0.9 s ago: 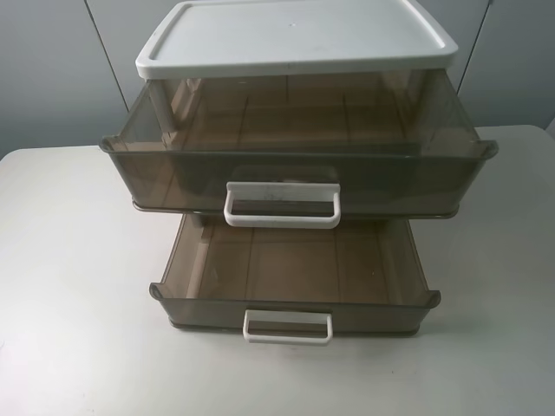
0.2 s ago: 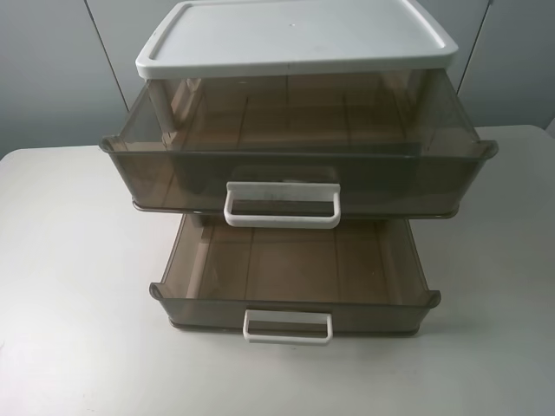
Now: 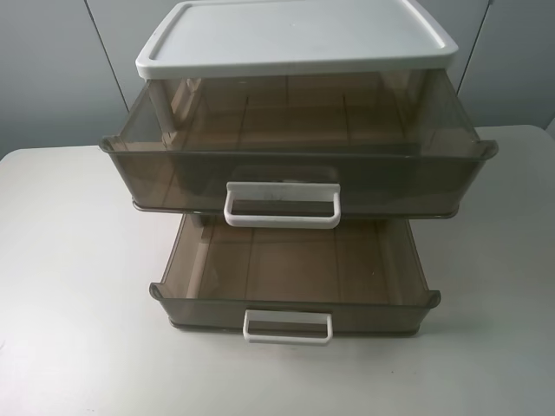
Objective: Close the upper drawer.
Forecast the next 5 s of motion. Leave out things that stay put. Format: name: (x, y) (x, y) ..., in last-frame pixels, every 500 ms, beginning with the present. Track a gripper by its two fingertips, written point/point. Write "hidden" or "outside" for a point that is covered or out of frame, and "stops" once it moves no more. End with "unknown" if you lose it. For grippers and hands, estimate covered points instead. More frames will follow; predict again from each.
translucent brown drawer with white handle: (296, 139) (296, 139) (296, 139) (296, 139) (296, 139) (296, 139) (298, 134) (296, 123) (294, 110) (295, 101) (296, 94)
black robot gripper: outside outside outside (402, 99)/(421, 22) (296, 250)/(312, 122) (292, 284)/(298, 171) (296, 288)/(298, 186) (289, 266)/(290, 173) (277, 238)/(279, 152) (286, 213)/(286, 134) (288, 193)/(288, 119)

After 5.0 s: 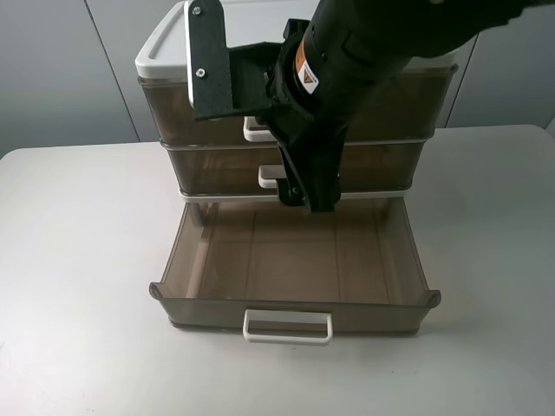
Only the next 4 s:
black robot gripper: (288, 193)/(288, 119) (273, 184)/(275, 112) (251, 184)/(256, 108) (295, 184)/(330, 78) outside outside outside outside outside

